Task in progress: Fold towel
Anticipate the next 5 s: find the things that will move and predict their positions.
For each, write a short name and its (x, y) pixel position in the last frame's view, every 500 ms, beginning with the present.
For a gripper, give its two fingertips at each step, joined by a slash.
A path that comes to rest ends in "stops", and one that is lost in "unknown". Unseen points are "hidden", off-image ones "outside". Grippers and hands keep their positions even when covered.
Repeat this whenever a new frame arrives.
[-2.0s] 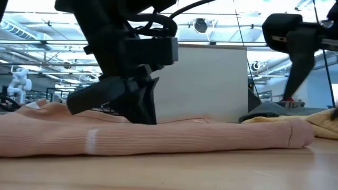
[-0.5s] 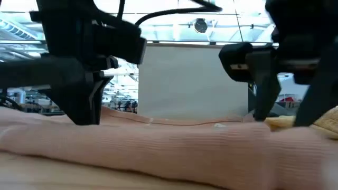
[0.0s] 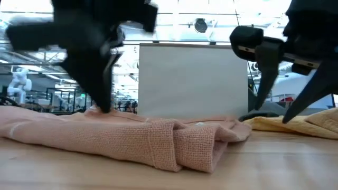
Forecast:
pink towel with white stripes: (120, 136) (120, 136) (120, 136) (121, 134) (121, 132) (165, 111) (192, 81) (178, 83) (166, 98) (166, 95) (168, 91)
robot's left gripper: (108, 107)/(105, 112) (175, 65)/(177, 58) (187, 119)/(209, 120) (188, 164)/outside (179, 187)/outside (233, 85)/(233, 85) outside outside (185, 44)/(185, 44) (190, 38)/(191, 38) (178, 35)/(179, 35)
robot's right gripper: (278, 121)/(255, 110) (254, 127)/(227, 115) (245, 141)/(220, 129) (235, 137)/(220, 130) (231, 135)/(231, 135) (275, 83)/(275, 83) (308, 80)/(298, 81) outside/(308, 136) outside outside outside/(298, 133)

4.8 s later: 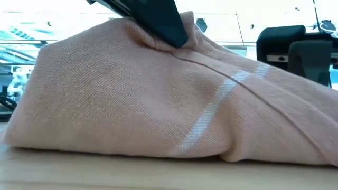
pink towel with white stripes: (164, 95) (174, 85) (180, 77) (171, 79) (161, 81) (151, 79) (138, 79) (125, 92) (107, 111) (100, 128) (99, 123)
robot's left gripper: (178, 42)/(179, 42) (185, 20)/(186, 20) outside outside (150, 4)/(152, 2) (121, 8)/(122, 5) outside (51, 41)/(50, 40) (5, 77)/(4, 77) outside (29, 65)/(28, 65)
robot's right gripper: outside/(317, 137) (337, 148)/(266, 120) (307, 139)/(257, 110) (292, 136)/(272, 122) (329, 130)/(326, 129) (292, 90)/(291, 90) (283, 92)/(281, 92) (254, 100)/(252, 100) (219, 104)/(213, 102) (215, 110)/(200, 103) (228, 102)/(204, 94)

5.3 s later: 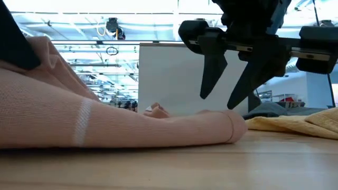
pink towel with white stripes: (98, 117) (97, 117) (92, 119) (100, 111) (99, 120) (97, 128) (100, 127) (103, 127) (103, 127) (103, 127) (109, 128)
robot's left gripper: (25, 64)/(26, 64) (31, 62)/(31, 62) (31, 62)/(31, 62) (32, 61)/(32, 61) (35, 68)/(36, 68) (7, 132)/(7, 134) (15, 79)/(18, 87) outside outside (68, 81)/(74, 91) (135, 106)/(140, 118)
robot's right gripper: (227, 106)/(204, 98) (199, 95)/(182, 91) (194, 140)/(182, 133) (201, 112)/(201, 112) (174, 103)/(174, 102) (175, 127)/(172, 124) (177, 126)/(169, 119) (187, 95)/(178, 88) (158, 83)/(151, 78) (158, 113)/(152, 108) (164, 138)/(157, 133)

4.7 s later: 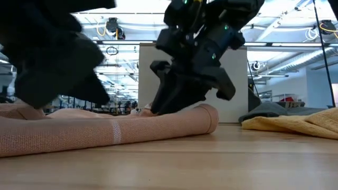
pink towel with white stripes: (103, 127) (114, 128) (142, 135) (170, 141) (175, 142) stops
robot's left gripper: (98, 92)/(104, 101) (139, 103)/(143, 116) (159, 95)/(166, 107) (208, 86)/(214, 101) (242, 48)/(250, 61) outside/(292, 2) outside (222, 13)/(223, 12) outside outside outside
robot's right gripper: (158, 116)/(151, 111) (180, 147)/(173, 143) (228, 153)/(219, 152) (241, 121)/(229, 122) (235, 57)/(224, 59) outside outside outside outside outside outside

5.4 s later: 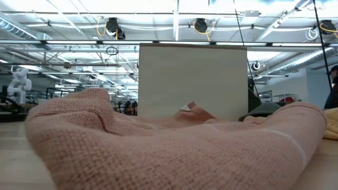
pink towel with white stripes: (175, 142) (175, 142) (175, 142) (175, 142) (175, 142) (174, 142) (176, 142) (190, 134) (194, 132) (191, 131) (187, 127)
robot's left gripper: outside outside (137, 45)/(125, 34) (158, 97)/(148, 92) (162, 128)/(153, 128) (164, 130)/(156, 129) (164, 132)/(158, 132) (162, 134)/(156, 135) (161, 135)/(154, 137) stops
robot's right gripper: outside outside (272, 26)/(252, 33) (250, 81)/(226, 85) (228, 116)/(207, 114) (236, 124)/(214, 126) (237, 127)/(227, 128) (233, 106)/(231, 106) (224, 127)/(223, 127) (217, 121)/(216, 120) (212, 132)/(207, 131)

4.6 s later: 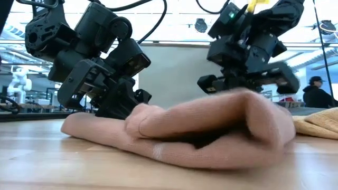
pink towel with white stripes: (190, 130) (186, 126) (181, 127) (178, 128) (181, 127) (183, 129) (197, 129) (211, 128) (191, 133) (172, 134) (164, 132)
robot's left gripper: (160, 136)/(153, 138) (160, 137)/(153, 138) (159, 132)/(152, 134) (155, 121)/(148, 122) (180, 72)/(173, 68) (204, 116)/(200, 118) (201, 135)/(195, 141) (192, 76)/(180, 70) (176, 78)/(152, 74) (147, 103)/(93, 115) (156, 107)/(94, 135)
robot's right gripper: (216, 122)/(214, 122) (214, 128)/(207, 127) (243, 101)/(226, 102) (279, 122)/(254, 117) (291, 138)/(263, 130) (266, 134)/(260, 131) (282, 111)/(281, 111) (298, 91)/(297, 91) (294, 130)/(293, 130) (266, 124)/(266, 124) (253, 118)/(252, 118)

